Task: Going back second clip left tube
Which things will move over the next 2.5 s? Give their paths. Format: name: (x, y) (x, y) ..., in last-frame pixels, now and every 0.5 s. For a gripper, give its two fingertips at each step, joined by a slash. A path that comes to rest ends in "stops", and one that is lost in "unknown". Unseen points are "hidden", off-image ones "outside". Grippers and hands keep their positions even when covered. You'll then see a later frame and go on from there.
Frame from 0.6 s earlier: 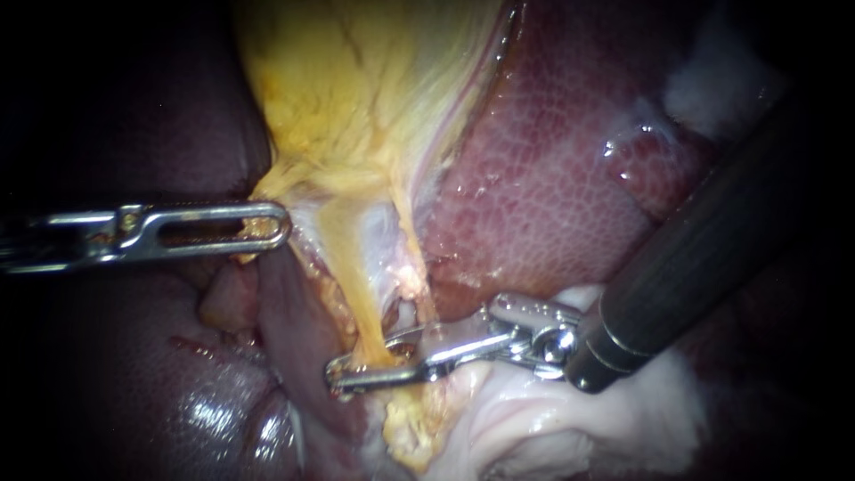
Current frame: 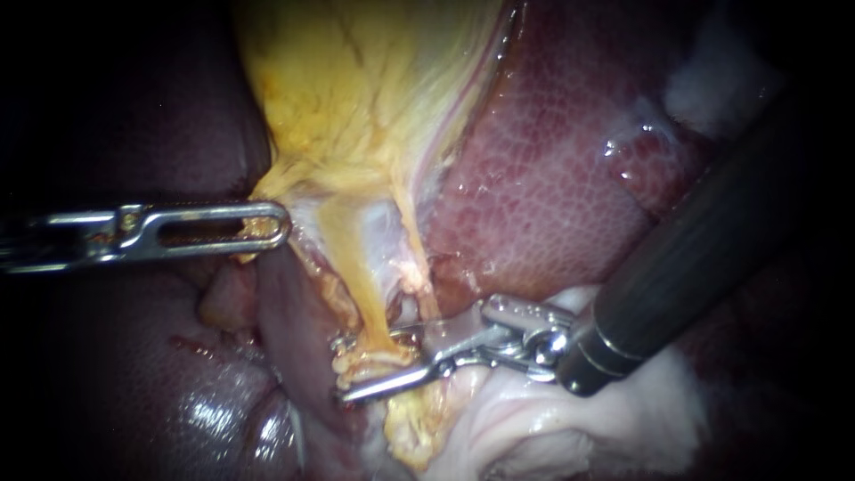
yellow gallbladder with duct: (377, 118) (377, 118) (377, 118) (383, 118) (400, 118) (413, 118)
white surgical clip: (373, 358) (374, 354) (376, 351) (382, 351) (395, 356) (406, 361)
left gripper: (290, 223)/(285, 230) (289, 224)/(284, 230) (289, 224)/(283, 231) (307, 228)/(301, 235) (352, 237)/(347, 244) (389, 244)/(383, 251)
right gripper: (334, 345)/(339, 397) (358, 331)/(366, 386) (381, 317)/(392, 374) (421, 294)/(434, 356) (485, 258)/(501, 326) (536, 230)/(554, 302)

